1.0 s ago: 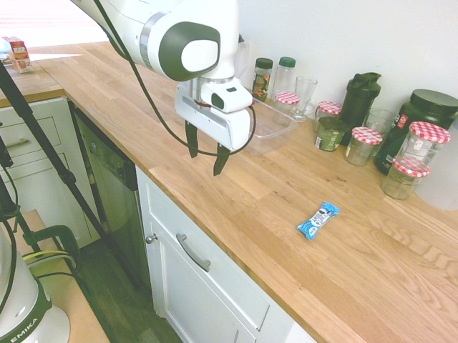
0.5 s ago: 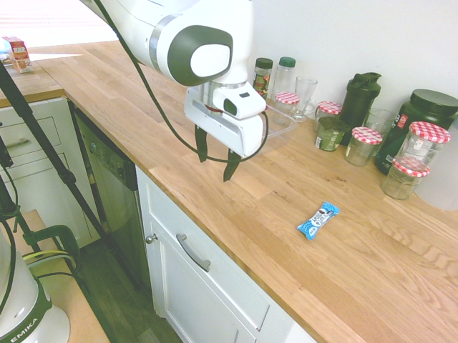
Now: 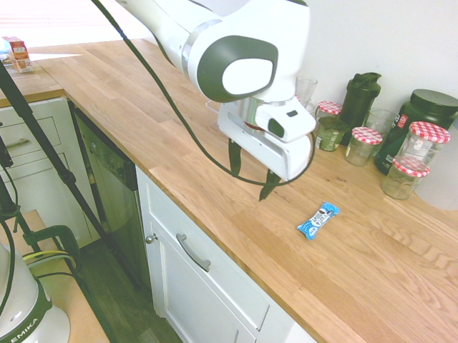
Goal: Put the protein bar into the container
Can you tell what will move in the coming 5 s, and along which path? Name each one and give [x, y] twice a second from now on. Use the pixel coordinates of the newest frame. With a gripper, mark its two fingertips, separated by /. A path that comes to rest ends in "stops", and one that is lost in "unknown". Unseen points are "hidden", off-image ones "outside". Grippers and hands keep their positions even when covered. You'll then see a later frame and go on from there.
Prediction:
blue and white protein bar: [318, 220] [318, 220] [318, 220] [318, 220] [318, 220] [318, 220] [315, 218] [312, 210] [308, 189] [259, 127] [235, 102]
gripper: [264, 198]/[239, 176] [321, 215]/[290, 191] [333, 222]/[302, 199] [336, 233]/[305, 211] [338, 233]/[307, 212] [332, 226]/[304, 209] [323, 219]/[306, 208] [319, 217]/[312, 212] [313, 185]/[307, 181] [266, 126]/[260, 123] [239, 93]/[234, 91]

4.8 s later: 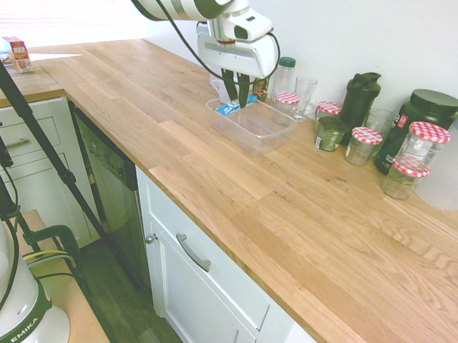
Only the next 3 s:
blue and white protein bar: [236, 105] [233, 98] [232, 104] [232, 111] [235, 114] [237, 113] [235, 119]
gripper: [243, 104]/[238, 102] [239, 96]/[234, 95] [238, 105]/[234, 104] [237, 109]/[233, 108] [240, 114]/[236, 113] [242, 113]/[238, 112] [241, 119]/[236, 118]

